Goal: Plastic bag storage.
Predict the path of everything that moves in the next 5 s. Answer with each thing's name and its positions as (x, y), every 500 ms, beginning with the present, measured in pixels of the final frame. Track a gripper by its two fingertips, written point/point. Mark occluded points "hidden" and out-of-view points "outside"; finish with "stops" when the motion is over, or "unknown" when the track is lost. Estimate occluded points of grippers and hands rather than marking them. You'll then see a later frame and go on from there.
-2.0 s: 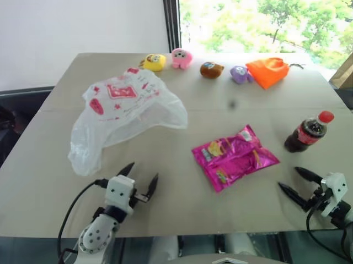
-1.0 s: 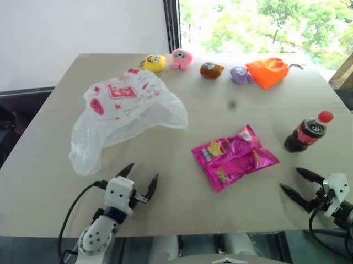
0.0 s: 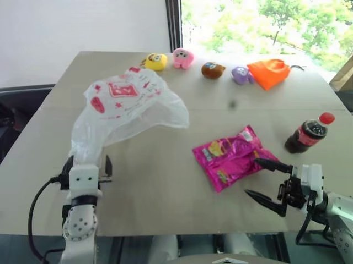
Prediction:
white plastic bag with red print: (125, 112) (130, 107) (135, 104) (136, 104) (134, 105) (137, 114) (136, 115) (128, 119) (96, 144) (85, 162) (82, 166)
pink snack packet: (233, 158) (233, 158) (233, 157) (229, 156) (220, 157) (207, 145) (195, 123) (173, 119) (136, 142) (130, 155) (130, 157)
cola bottle: (307, 133) (307, 133) (306, 133) (304, 132) (302, 131) (304, 130) (305, 130) (305, 130) (303, 129) stops
left gripper: (73, 155)/(107, 155) (92, 146)/(106, 145) (118, 128)/(121, 128) (131, 124)/(134, 125) (133, 131)/(136, 132) (157, 147)/(160, 148) (161, 149)/(163, 150) (176, 144)/(178, 145) (196, 148)/(198, 150) (183, 168)/(185, 170) (179, 182)/(182, 184)
right gripper: (244, 190)/(254, 160) (250, 183)/(260, 154) (258, 173)/(265, 146) (251, 164)/(254, 145) (241, 154)/(242, 149) (231, 136)/(232, 134) (221, 115)/(222, 112) (195, 108)/(197, 105) (158, 128)/(161, 121) (176, 136)/(184, 117) (169, 129)/(173, 120)

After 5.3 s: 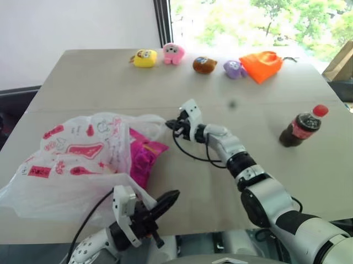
white plastic bag with red print: (80, 168) (79, 169) (78, 171) (99, 150) (175, 112) (197, 103) stops
pink snack packet: (130, 158) (129, 159) (129, 160) (142, 150) (193, 124) (208, 120) stops
cola bottle: (302, 127) (302, 127) (302, 127) (306, 128) (307, 129) (309, 130) (310, 131) (307, 129) (306, 129) (295, 124) (230, 142)
left gripper: (178, 190)/(180, 192) (177, 192)/(179, 194) (174, 195)/(176, 197) (170, 176)/(172, 178) (162, 138)/(164, 140) (166, 128)/(169, 130) (174, 127)/(176, 129) (178, 130)/(180, 131) stops
right gripper: (165, 124)/(167, 122) (159, 125)/(167, 118) (160, 126)/(165, 122) (178, 119)/(181, 117) (242, 110)/(247, 107) (288, 89)/(292, 87) (323, 87)/(325, 84) (308, 133)/(335, 128) (290, 127)/(314, 123) (274, 124)/(301, 122) (213, 153)/(223, 137)

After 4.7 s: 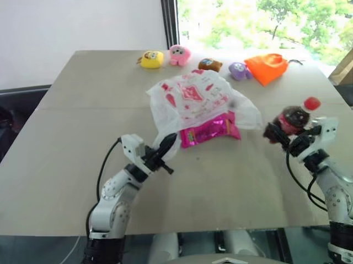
white plastic bag with red print: (198, 105) (196, 103) (191, 99) (193, 99) (193, 99) (190, 99) (194, 98) (195, 98) (201, 80) (207, 70) (212, 83)
pink snack packet: (208, 122) (204, 113) (199, 100) (199, 98) (198, 96) (196, 94) (199, 94) (199, 92) (201, 87) (207, 97) (212, 92)
cola bottle: (290, 122) (228, 124) (220, 107) (210, 122) (207, 116) (204, 116) (207, 115) (206, 113) (204, 104) (212, 114) (211, 109)
left gripper: (175, 133)/(177, 134) (177, 133)/(179, 135) (181, 133)/(183, 135) (183, 129)/(185, 131) (183, 128)/(185, 130) (183, 129)/(185, 131) (184, 130)/(186, 131) (179, 121)/(181, 123) (142, 44)/(145, 45) (129, 8)/(132, 9) (141, 44)/(143, 46)
right gripper: (268, 123)/(295, 122) (211, 133)/(226, 122) (204, 111)/(222, 105) (198, 116)/(210, 111) (202, 100)/(209, 98) (242, 112)/(264, 100) (238, 106)/(251, 105) (250, 103)/(252, 101) (271, 58)/(273, 56) (295, 24)/(298, 21) (293, 59)/(296, 57)

